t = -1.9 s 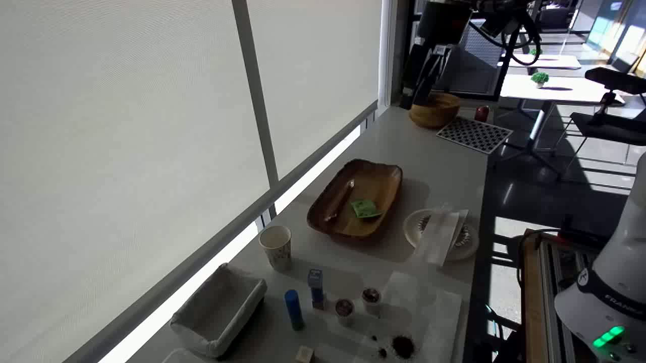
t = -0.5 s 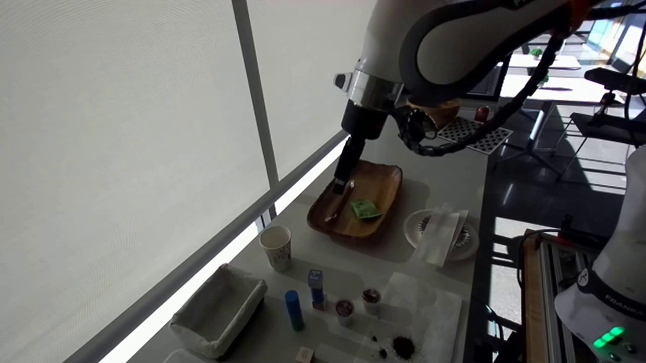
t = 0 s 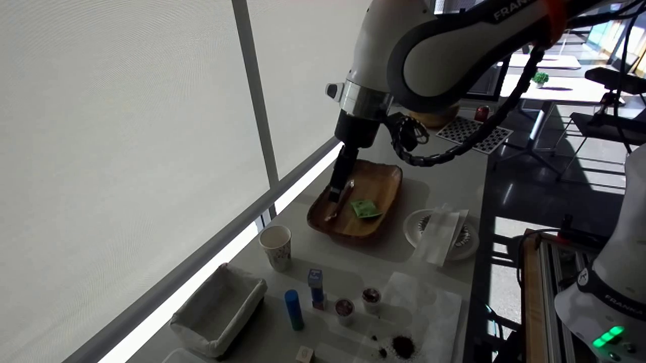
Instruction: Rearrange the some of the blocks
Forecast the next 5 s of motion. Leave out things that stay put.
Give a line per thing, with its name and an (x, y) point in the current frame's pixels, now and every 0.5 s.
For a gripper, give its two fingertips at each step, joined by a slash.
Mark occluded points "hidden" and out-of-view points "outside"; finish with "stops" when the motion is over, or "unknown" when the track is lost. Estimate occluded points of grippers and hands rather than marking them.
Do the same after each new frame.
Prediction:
gripper: (340, 180)/(333, 200) (344, 163)/(336, 184) (354, 173)/(345, 200) (342, 214)/(332, 245) (339, 217)/(329, 248) (339, 240)/(334, 275) (328, 253)/(326, 289) (319, 253)/(318, 288) (317, 251)/(314, 284) (314, 255)/(311, 287) (314, 262)/(312, 281)

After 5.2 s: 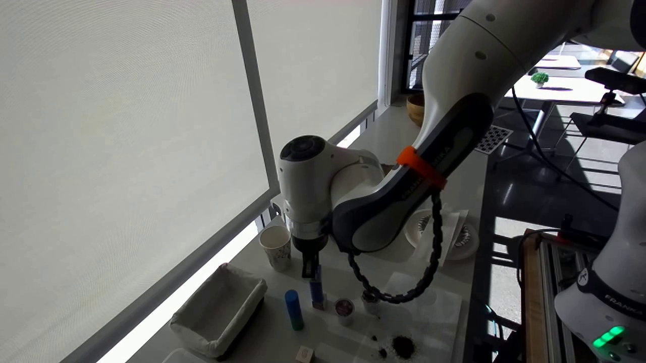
wooden block with blue print: (314, 273) (314, 267) (317, 253) (323, 264) (328, 275) stops
blue cylinder block: (317, 289) (317, 289) (317, 289) (316, 292) (316, 294) (319, 302) (323, 311) (327, 320) stops
gripper: (314, 264)/(313, 277) (312, 258)/(311, 270) (318, 245)/(316, 256) (329, 260)/(327, 271) (329, 264)/(324, 283) (329, 250)/(321, 277) (326, 245)/(317, 272) (323, 266)/(314, 294) (326, 274)/(318, 303) (328, 284)/(321, 309) (323, 292)/(320, 303)

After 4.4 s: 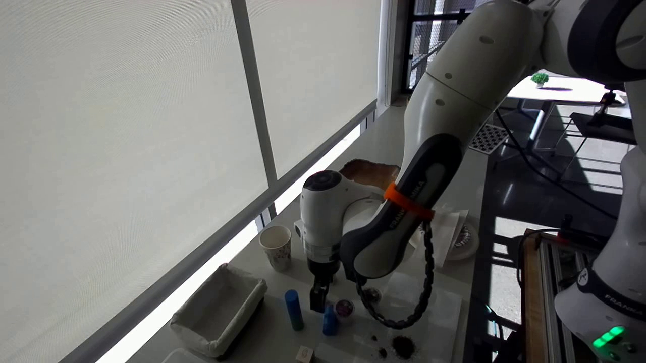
wooden block with red print: (319, 300) (317, 298) (315, 296) (317, 285) (320, 273) (323, 265) (328, 269) stops
gripper: (328, 281)/(320, 309) (324, 292)/(321, 304) (320, 289)/(317, 300) (314, 260)/(310, 270) (323, 252)/(320, 262) (328, 259)/(326, 269) (332, 261)/(331, 271) stops

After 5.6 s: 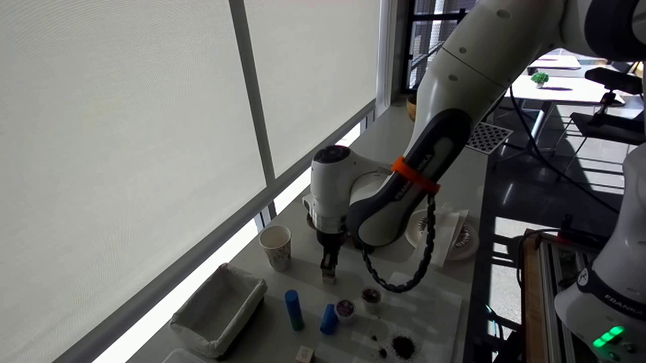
blue cylinder block: (293, 302) (293, 302) (293, 302) (293, 302) (293, 302) (293, 302) (293, 302) (291, 301) (290, 287) (298, 250) (316, 247)
gripper: (333, 263)/(331, 273) (334, 260)/(330, 277) (331, 248)/(322, 274) (324, 258)/(316, 288) (313, 272)/(306, 307) (305, 278)/(298, 314) (296, 284)/(289, 317) (289, 292)/(286, 305) (286, 278)/(284, 290) (297, 238)/(294, 249) (315, 238)/(312, 247)

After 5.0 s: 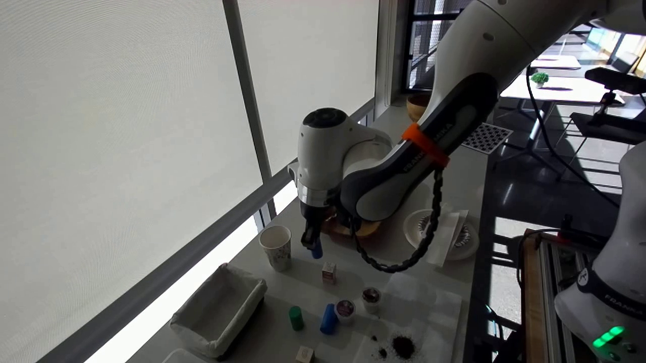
blue cylinder block: (316, 247) (326, 250) (331, 257) stops
gripper: (315, 238)/(312, 247) (326, 241)/(322, 251) (330, 247)/(326, 256) (331, 249)/(327, 258) (330, 248)/(326, 257) (329, 249)/(324, 258) (330, 251)/(325, 260) (329, 250)/(324, 259) (329, 249)/(324, 258) (329, 250)/(324, 259) (331, 241)/(320, 262)

